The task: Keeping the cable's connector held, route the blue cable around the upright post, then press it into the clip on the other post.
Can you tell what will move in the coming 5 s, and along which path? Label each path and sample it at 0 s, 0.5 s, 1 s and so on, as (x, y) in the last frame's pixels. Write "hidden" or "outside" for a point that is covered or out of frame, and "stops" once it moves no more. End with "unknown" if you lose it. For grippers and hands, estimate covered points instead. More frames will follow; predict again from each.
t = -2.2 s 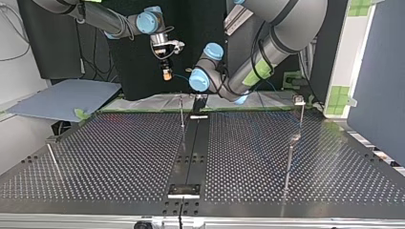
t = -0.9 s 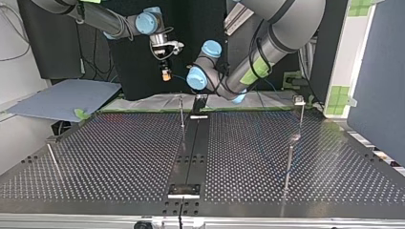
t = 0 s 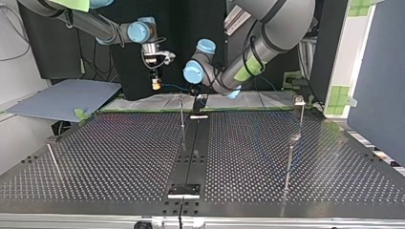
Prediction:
blue cable: (249, 118) (246, 118) (244, 118) (242, 118) (241, 118) (241, 118) (240, 119) (239, 120) (237, 121) stops
robot's left gripper: (191, 97) (189, 100) (190, 99) (189, 103) (190, 105) (193, 106) (192, 105) (192, 108) (193, 112) (198, 117) (199, 121)
robot's right gripper: (157, 85) (155, 87) (150, 92) (141, 96) (140, 96) (140, 98) (140, 100) (137, 105) (133, 108) (130, 111) (129, 113)

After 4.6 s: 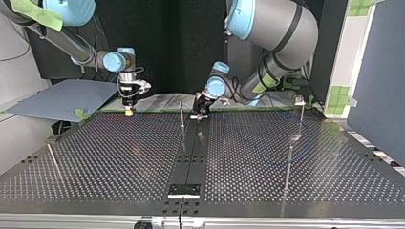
robot's left gripper: (198, 118) (199, 121) (200, 119) (201, 116) (198, 105) (193, 99) (190, 97) (189, 96) (189, 96) (190, 96) (193, 96)

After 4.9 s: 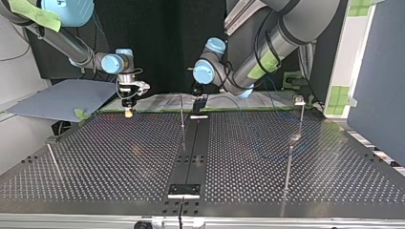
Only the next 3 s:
robot's left gripper: (193, 96) (196, 97) (204, 94) (212, 84) (219, 70) (226, 60) (226, 60)

